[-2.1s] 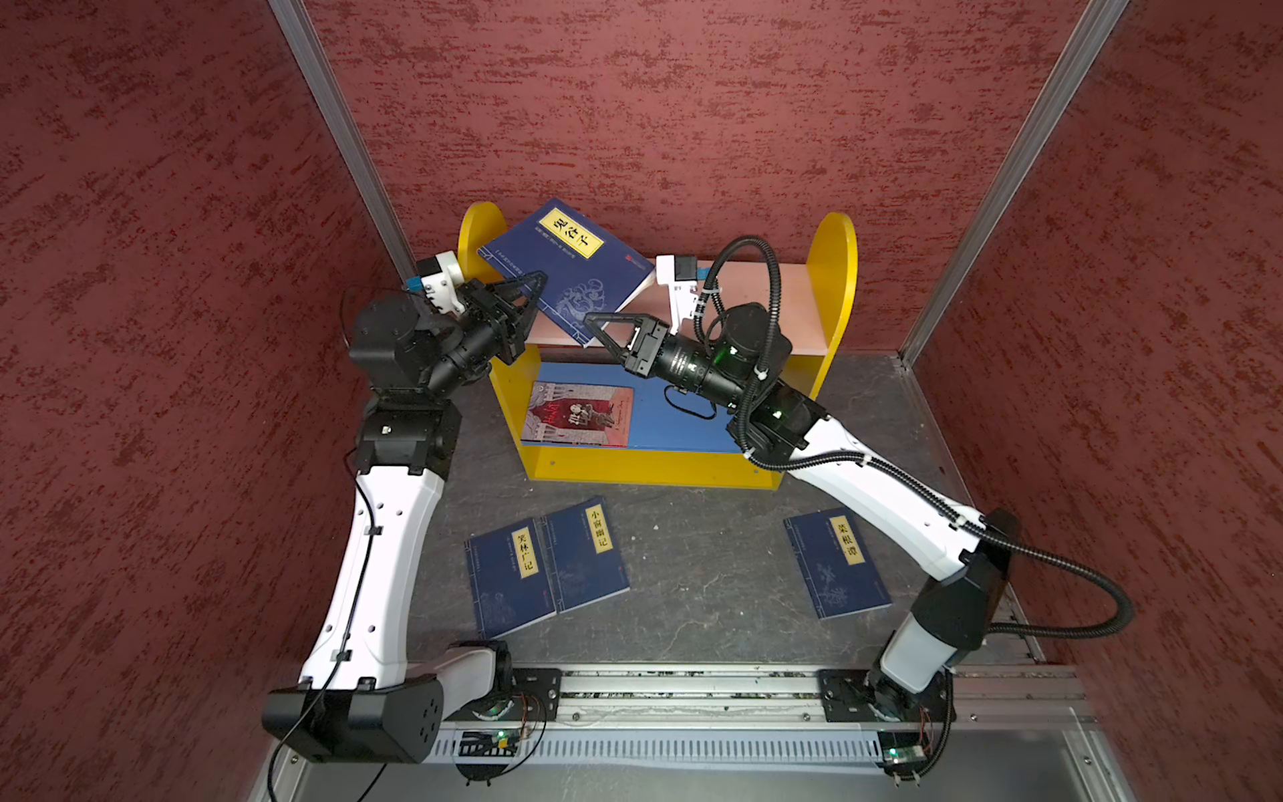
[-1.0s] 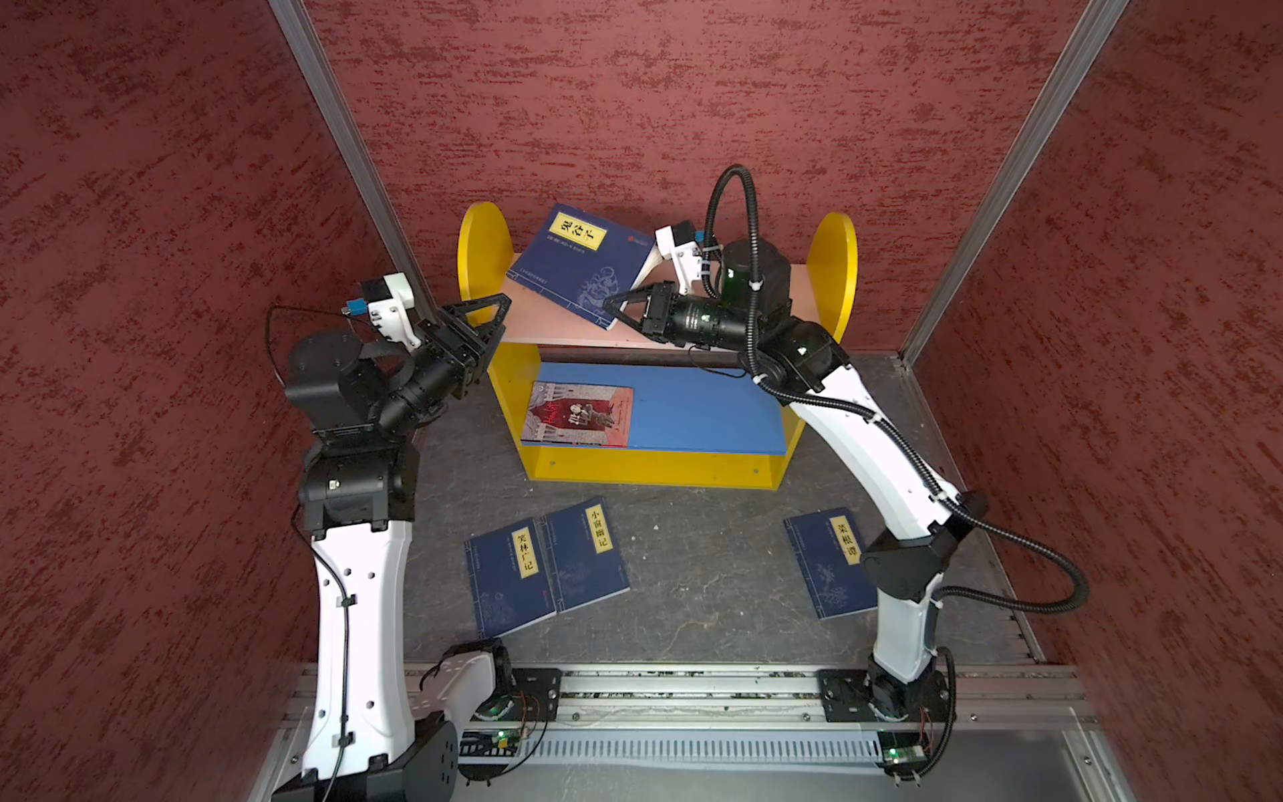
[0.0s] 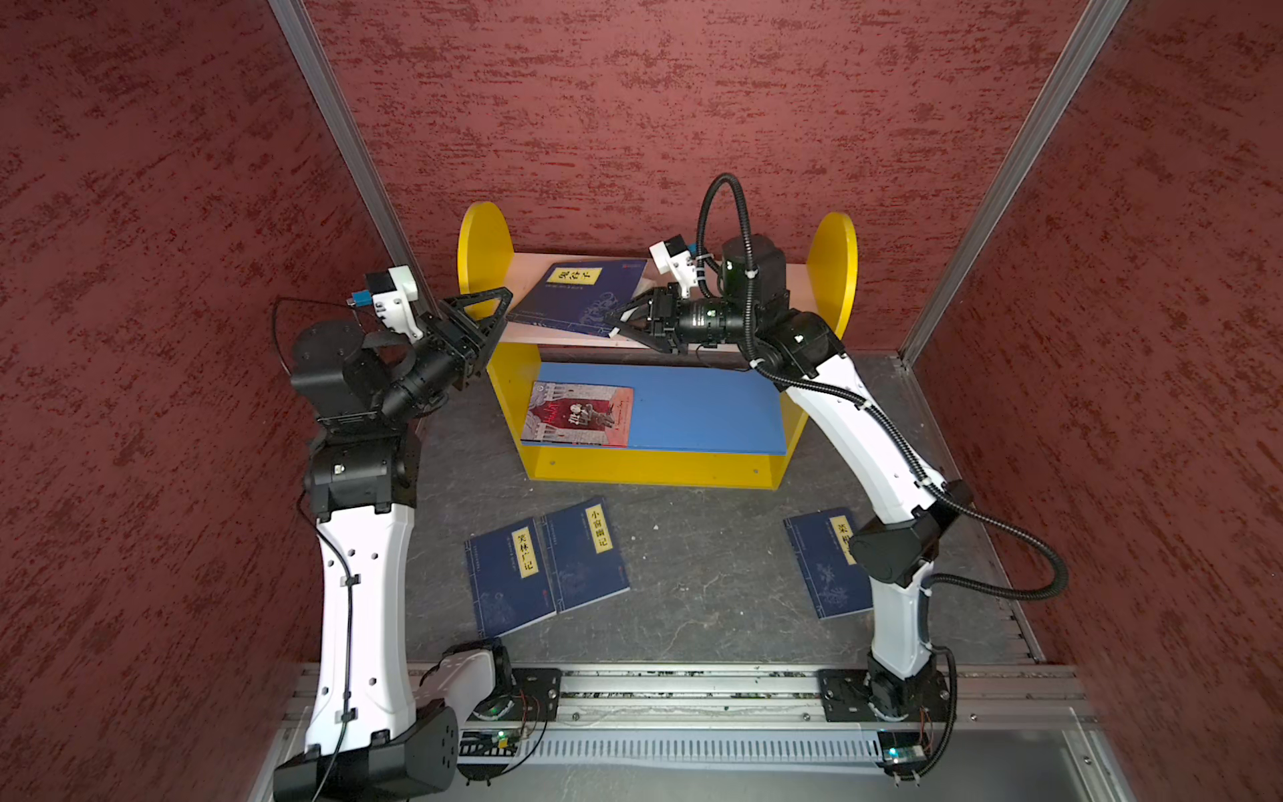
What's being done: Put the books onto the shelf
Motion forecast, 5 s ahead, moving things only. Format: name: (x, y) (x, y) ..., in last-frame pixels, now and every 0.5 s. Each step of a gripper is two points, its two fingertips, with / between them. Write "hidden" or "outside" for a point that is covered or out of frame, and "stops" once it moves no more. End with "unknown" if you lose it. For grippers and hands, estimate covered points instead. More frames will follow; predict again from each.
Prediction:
robot's left gripper: (502, 316)/(507, 293) (549, 295)/(570, 289) (567, 330)/(599, 347) (562, 318)/(592, 347) (579, 315)/(602, 346) (590, 317)/(602, 336) (595, 320)/(598, 325) (596, 324)/(598, 329) (598, 320)/(601, 327) (580, 295)/(605, 338) (581, 322)/(609, 379)
robot's right gripper: (607, 317)/(612, 324) (610, 322)/(617, 330) (615, 323)/(618, 327) (615, 324)/(618, 329) (615, 324)/(619, 329) (615, 324)/(618, 329) (612, 315)/(619, 325) (628, 310)/(643, 323) (638, 299)/(652, 311) stops

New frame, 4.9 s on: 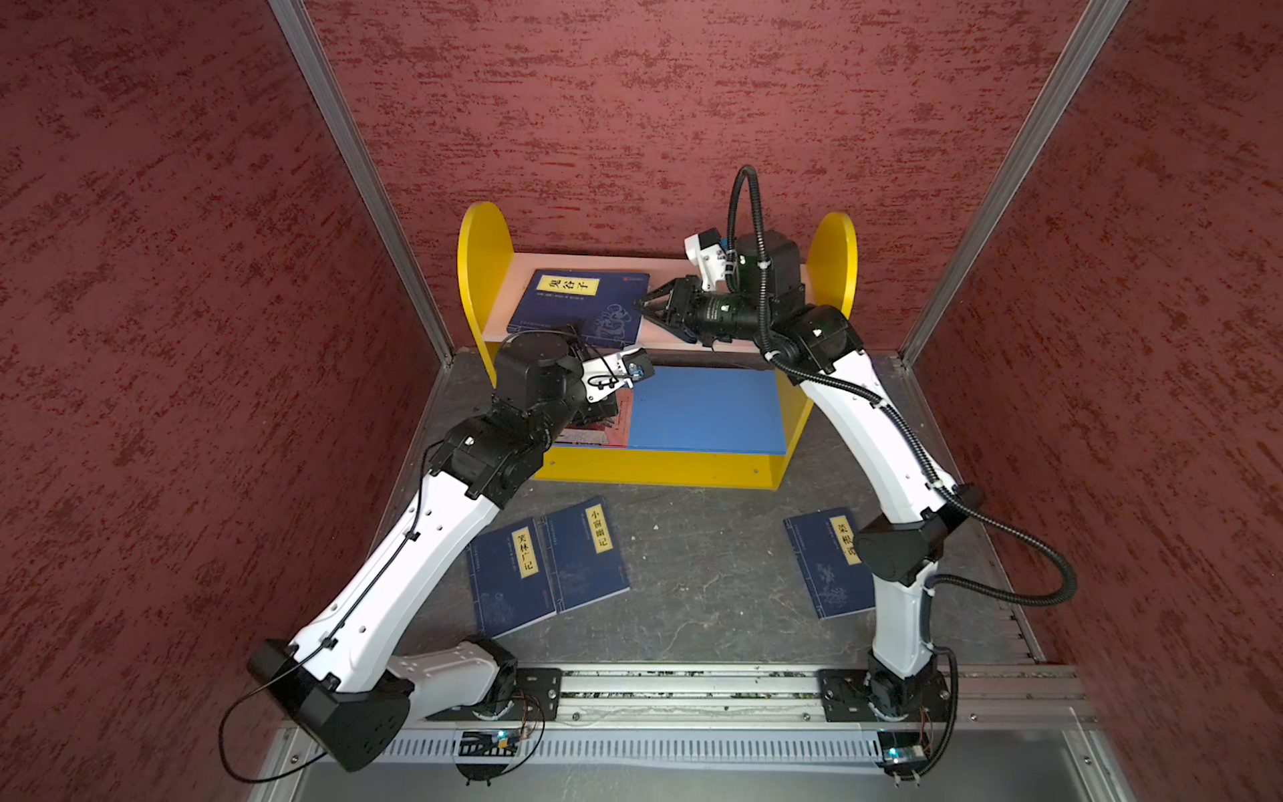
robot's left gripper: (583, 322)/(609, 379) (545, 304)/(594, 360) (533, 298)/(586, 349) (548, 266)/(607, 311) (591, 262)/(646, 300) (582, 267)/(634, 302) (563, 264)/(616, 296) (589, 230)/(653, 276) (571, 407)/(624, 448) (533, 521)/(581, 506) (546, 537)/(587, 511)
robot's right gripper: (636, 303)/(645, 311) (631, 297)/(639, 303) (623, 292)/(631, 299) (629, 282)/(641, 291) (679, 266)/(694, 275) (679, 285)/(695, 293) (678, 284)/(694, 292) (708, 306)/(729, 311) (743, 421)/(758, 421) (676, 530)/(694, 530) (650, 545)/(668, 547)

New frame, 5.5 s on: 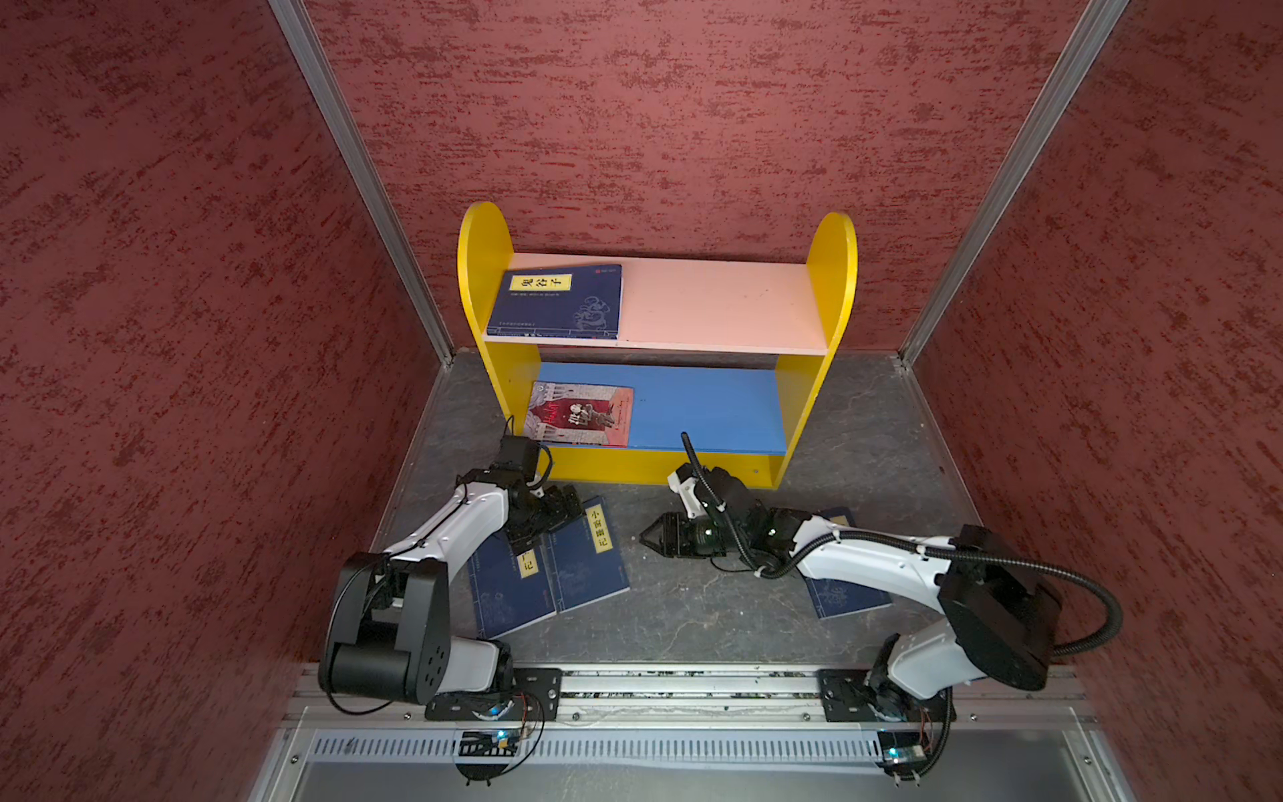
dark blue book with yellow label: (583, 553) (585, 553) (609, 559) (625, 569) (638, 569) (639, 567) (635, 563) (641, 559) (639, 549) (649, 526) (627, 431)
robot's left gripper: (542, 540)/(584, 515) (545, 540)/(589, 520) (576, 541)/(621, 529) (586, 555)/(629, 543) (605, 564)/(643, 549) (609, 569)/(643, 554) (615, 560)/(641, 542) (622, 551)/(629, 546) (619, 542)/(622, 541) (627, 517)/(629, 517) (615, 455)/(617, 456)
robot's right gripper: (639, 544)/(657, 545) (641, 539)/(659, 540) (650, 535)/(669, 539) (655, 558)/(675, 564) (654, 575)/(673, 581) (653, 572)/(669, 578) (650, 567)/(667, 573) (654, 565)/(672, 571) (674, 545)/(692, 552) (698, 544)/(716, 551) (724, 487)/(736, 491)

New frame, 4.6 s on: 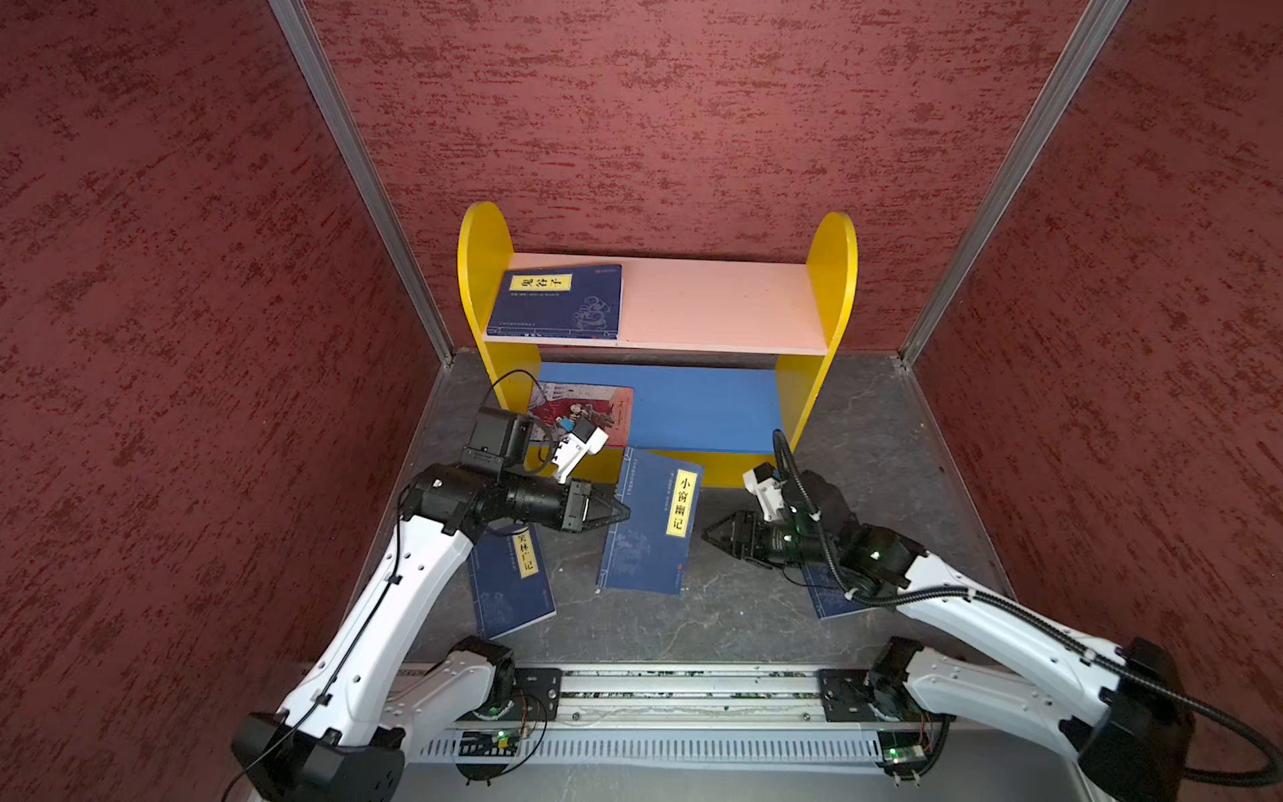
dark blue book with yellow label: (652, 521) (621, 408) (567, 294) (534, 243) (535, 244) (537, 243) (554, 254) (579, 267) (576, 283) (569, 302) (567, 305)
robot's left gripper: (625, 514)/(627, 514) (603, 427)/(605, 428) (533, 298)/(535, 295) (511, 260)/(511, 256) (512, 262)/(511, 258) (513, 260)/(512, 256) (518, 293)/(515, 263) (493, 305)/(494, 272) (493, 304)/(494, 272) (496, 296)/(497, 263) (522, 287)/(530, 259)
robot's right gripper: (701, 539)/(718, 546) (735, 473)/(744, 476) (679, 402)/(686, 406) (618, 332)/(624, 338) (589, 294)/(592, 305) (576, 271)/(577, 277) (585, 286)/(586, 287) (615, 300)/(617, 302) (611, 306)/(612, 308) (603, 311)/(608, 320) (604, 307)/(613, 324)

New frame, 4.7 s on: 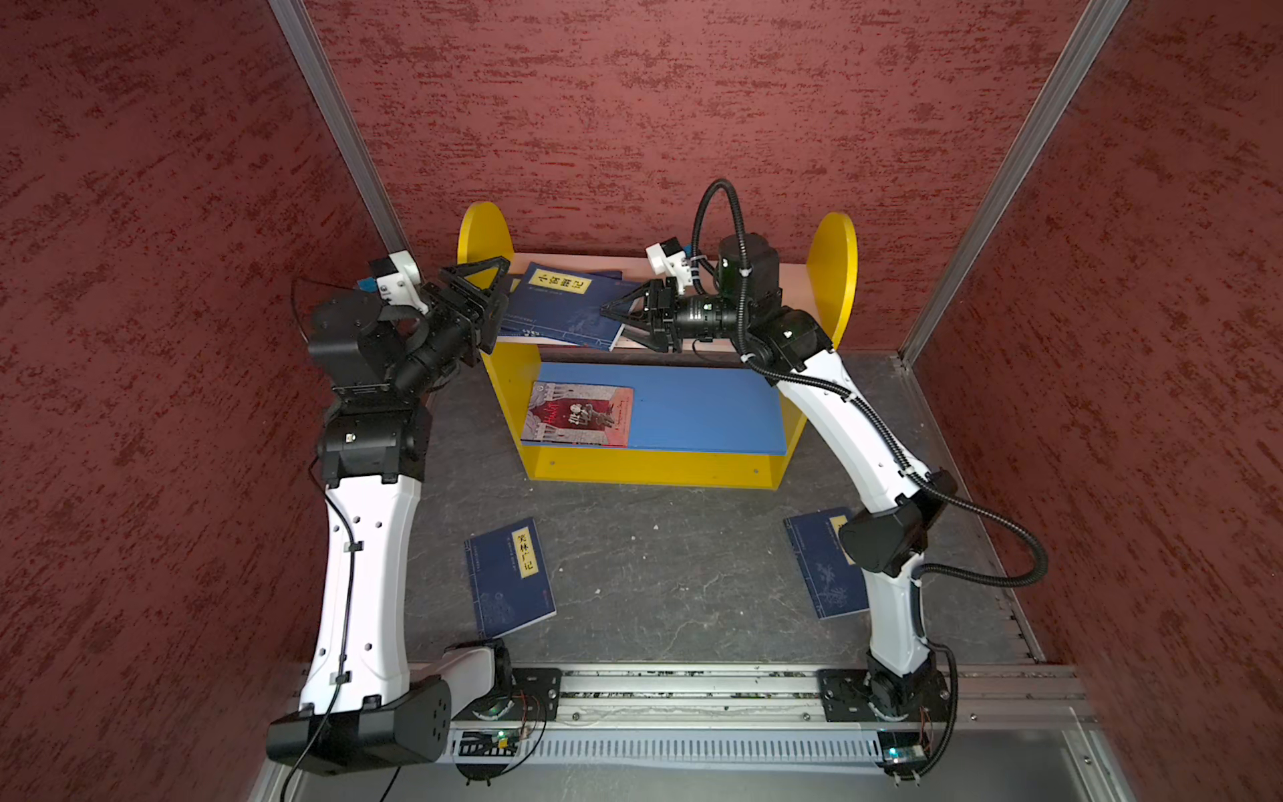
robot's left gripper: (504, 294)/(505, 261) (542, 288)/(555, 271) (592, 342)/(603, 334) (603, 355)/(614, 346) (601, 340)/(614, 328) (600, 339)/(614, 326) (580, 331)/(592, 317) (513, 297)/(525, 281) (544, 294)/(591, 331) (578, 343)/(601, 387) (591, 335)/(605, 370)
robot's right gripper: (602, 310)/(610, 324) (604, 307)/(614, 324) (604, 307)/(614, 324) (604, 307)/(614, 324) (604, 306)/(615, 324) (617, 312)/(632, 329) (627, 297)/(643, 313) (624, 297)/(638, 312) (628, 293)/(645, 306) (687, 291)/(707, 301) (688, 312)/(708, 322)

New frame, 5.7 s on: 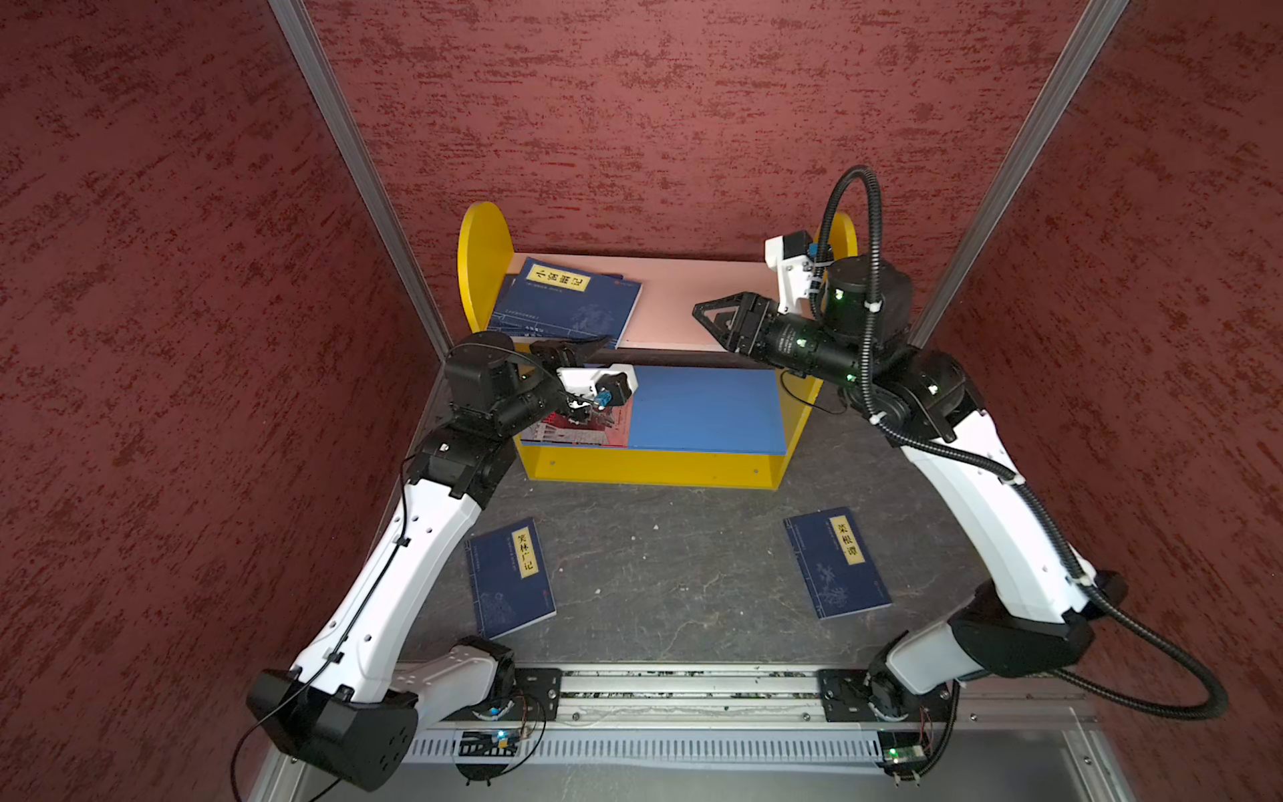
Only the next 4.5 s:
robot's left gripper: (610, 338)/(617, 361) (613, 331)/(619, 351) (615, 328)/(617, 333) (607, 328)/(608, 333) (606, 318)/(620, 366) (550, 292)/(593, 349) (522, 315)/(573, 360) (526, 303)/(579, 345) (529, 298)/(581, 339) (529, 292)/(582, 334)

